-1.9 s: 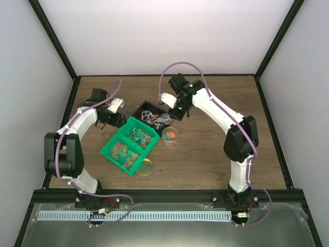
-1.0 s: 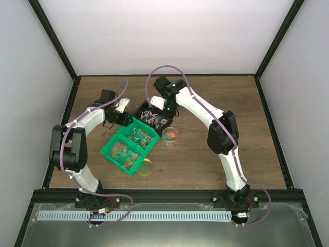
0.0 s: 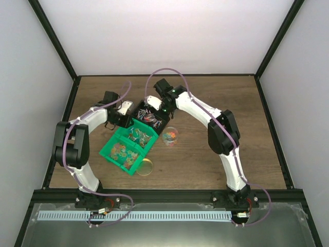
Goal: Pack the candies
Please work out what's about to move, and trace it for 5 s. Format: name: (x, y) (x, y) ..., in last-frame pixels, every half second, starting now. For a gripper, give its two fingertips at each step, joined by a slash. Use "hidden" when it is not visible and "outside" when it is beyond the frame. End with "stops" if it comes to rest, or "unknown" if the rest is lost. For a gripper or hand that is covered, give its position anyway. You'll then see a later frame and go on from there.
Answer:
metal scoop: (154, 116) (153, 116) (156, 120) (157, 121) (157, 117) (158, 117) (161, 116) (171, 116) (182, 128) (186, 133) (188, 131)
robot's right gripper: (157, 119)/(157, 118) (154, 120)/(155, 119) (157, 123)/(158, 122) (158, 123)/(159, 122) (161, 120)/(161, 119) (163, 119)/(164, 118) (165, 118)/(166, 117) (179, 119)/(179, 118) (190, 132)/(191, 130) (194, 133)/(195, 132) (194, 133)/(195, 131)

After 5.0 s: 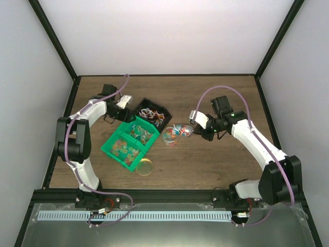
metal scoop: (188, 131) (188, 132) (186, 133) (182, 125) (179, 122) (176, 120) (169, 111) (164, 112) (159, 113) (156, 114) (156, 115)
red lollipop: hidden hidden hidden hidden (169, 162) (179, 186) stops
robot's right gripper: (194, 132)/(195, 131) (193, 133)/(194, 132) (192, 135)/(193, 133) (186, 118)/(187, 117) (187, 125)/(187, 123) (187, 120)/(187, 119) (175, 112)/(175, 111) (169, 116)/(170, 115) (164, 115)/(164, 114) (156, 117)/(157, 116) (157, 119)/(157, 118)

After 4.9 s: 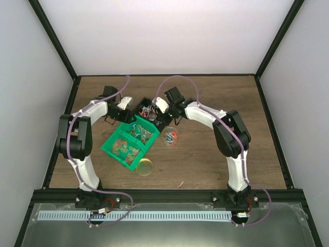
metal scoop: (156, 116) (156, 114) (159, 113) (161, 111) (169, 111) (179, 125) (184, 134) (187, 132) (187, 132) (187, 129) (196, 122)
robot's left gripper: (127, 117)/(135, 120) (126, 115)/(134, 117) (125, 114)/(134, 116) (125, 114)/(134, 116) (124, 112)/(135, 115) (124, 109)/(135, 112) (124, 109)/(136, 112) (125, 108)/(136, 111) (125, 108)/(136, 111) (124, 108)/(136, 111) (121, 104)/(135, 108)
robot's right gripper: (157, 119)/(158, 118) (158, 116)/(159, 115) (163, 115)/(164, 114) (167, 115)/(168, 114) (178, 110)/(179, 108) (188, 127)/(188, 126) (193, 136)/(193, 135) (193, 133)/(193, 131) (194, 133)/(194, 132) (194, 130)/(194, 129) (195, 118)/(196, 117)

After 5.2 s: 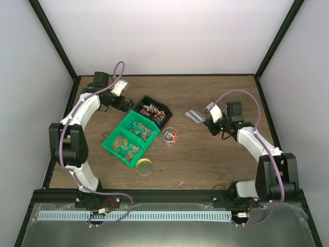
metal scoop: (199, 119) (207, 125) stops
gold jar lid: (144, 167) (144, 167) (144, 167) (144, 167) (144, 167) (147, 165) (153, 158) (157, 155) (159, 156) (160, 154) (160, 151)
robot's left gripper: (119, 99)/(133, 105) (129, 115)/(138, 128) (144, 134)/(144, 151) (149, 149)/(145, 163) (148, 154)/(146, 161) (147, 159)/(146, 160) (155, 147)/(155, 148) (156, 149)/(156, 149) (158, 149)/(158, 149) (160, 148)/(160, 149) (159, 146)/(159, 147)
robot's right gripper: (204, 122)/(205, 121) (208, 128)/(212, 125) (203, 127)/(214, 118) (202, 123)/(213, 116) (203, 120)/(215, 112) (204, 120)/(215, 111) (189, 144)/(189, 132) (170, 157)/(165, 147) (168, 158)/(163, 148) (167, 157)/(163, 150) (165, 155)/(164, 153)

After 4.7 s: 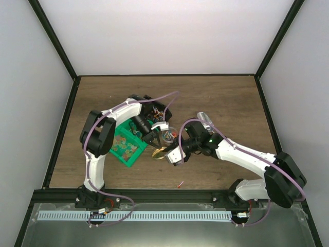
gold jar lid: (160, 153) (161, 140) (162, 113) (168, 112) (169, 114) (169, 114) (170, 115) (169, 119) (168, 128) (168, 132) (169, 133)
robot's left gripper: (160, 148)/(160, 149) (157, 135)/(158, 139) (121, 71)/(134, 83) (152, 104)/(158, 125) (162, 104)/(166, 126) (166, 104)/(170, 126) (169, 105)/(172, 125) (169, 108)/(171, 127) (167, 120)/(169, 136) (168, 125)/(170, 140) (169, 125)/(171, 139)
robot's right gripper: (165, 156)/(163, 152) (164, 154)/(163, 152) (165, 119)/(166, 117) (174, 112)/(173, 112) (173, 113)/(173, 113) (173, 114)/(173, 114) (173, 114)/(172, 114) (176, 113)/(175, 113) (179, 113)/(183, 114) (174, 128)/(181, 129) (174, 132)/(180, 133)

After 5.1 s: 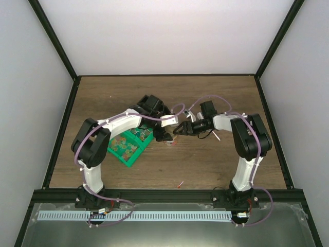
robot's left gripper: (169, 125)/(171, 140) (169, 125)/(172, 139) (169, 126)/(171, 140) (170, 127)/(172, 141) (169, 127)/(172, 142) (170, 124)/(173, 140) (161, 119)/(163, 126) (163, 132)/(164, 137) (162, 132)/(163, 136) (172, 123)/(174, 132) (171, 125)/(173, 134)
robot's right gripper: (174, 132)/(180, 133) (173, 132)/(179, 132) (173, 132)/(179, 133) (173, 133)/(179, 133) (173, 133)/(179, 133) (173, 132)/(179, 132) (172, 129)/(179, 128) (171, 131)/(178, 130) (171, 132)/(176, 131) (177, 123)/(183, 123) (179, 124)/(184, 125)

